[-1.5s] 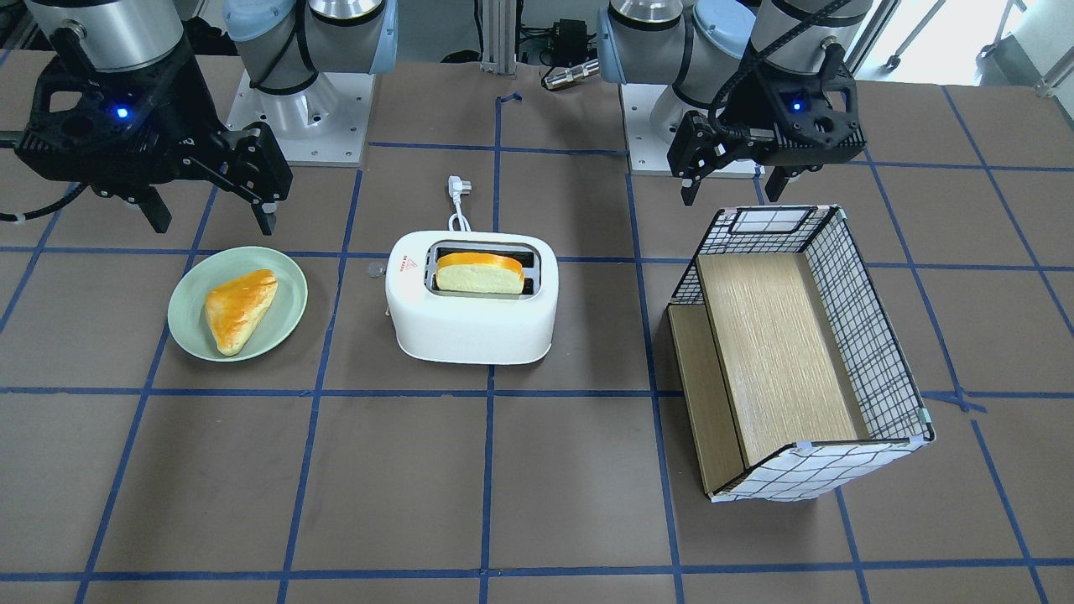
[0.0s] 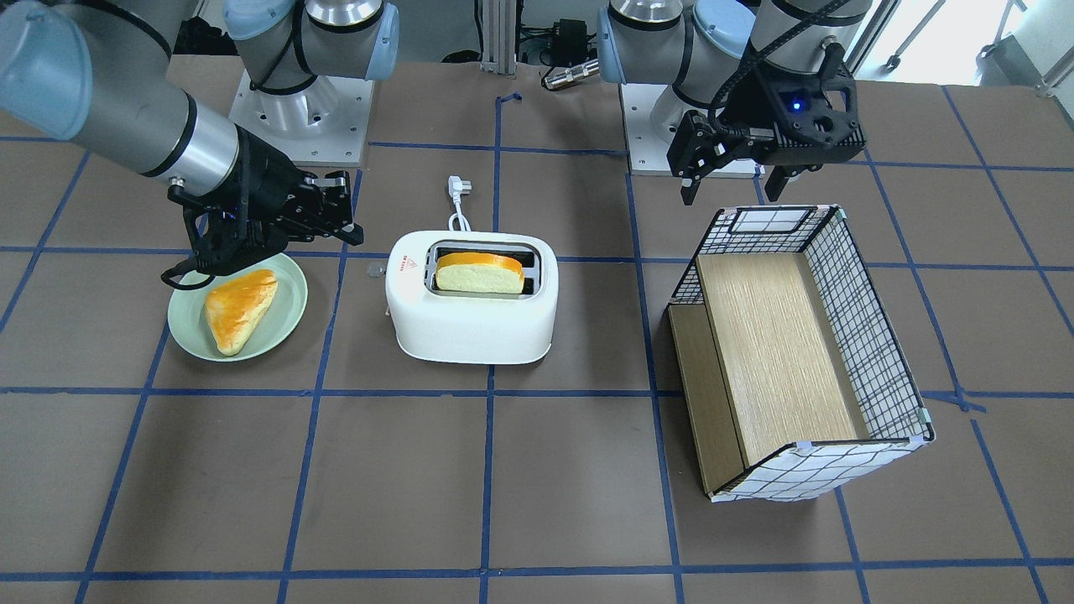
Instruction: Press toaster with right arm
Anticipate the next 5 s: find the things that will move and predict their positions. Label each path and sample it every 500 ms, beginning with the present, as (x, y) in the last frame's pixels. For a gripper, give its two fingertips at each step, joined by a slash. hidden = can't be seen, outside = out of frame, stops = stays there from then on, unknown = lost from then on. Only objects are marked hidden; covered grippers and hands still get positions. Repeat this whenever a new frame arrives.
toaster lever: (376, 270) (376, 270) (376, 270) (376, 271) (377, 274) (377, 276) (378, 284) (379, 294) (378, 289) (377, 279) (376, 272)
robot's right gripper: (358, 238)/(358, 238) (373, 255)/(373, 255) (382, 260)/(382, 260) (386, 262)/(386, 262) (385, 264)/(385, 264) (385, 271)/(385, 271) (387, 285)/(387, 285) (387, 295)/(387, 295) (375, 295)/(375, 295) (317, 279)/(317, 279) (246, 232)/(246, 232)

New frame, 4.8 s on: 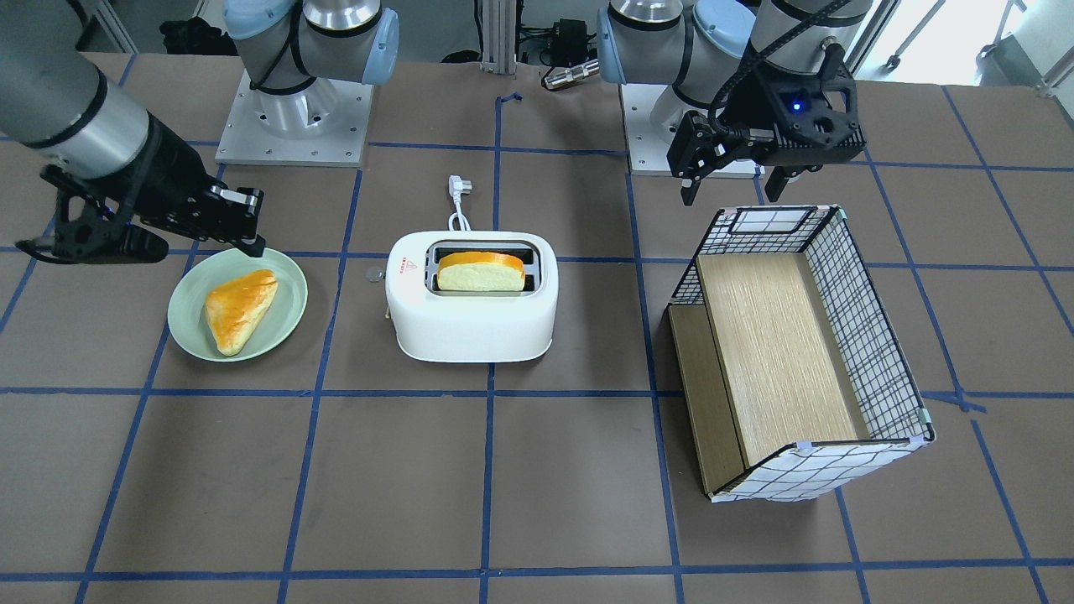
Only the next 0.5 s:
robot's right gripper: (262, 251)/(262, 251) (246, 229)/(244, 229)

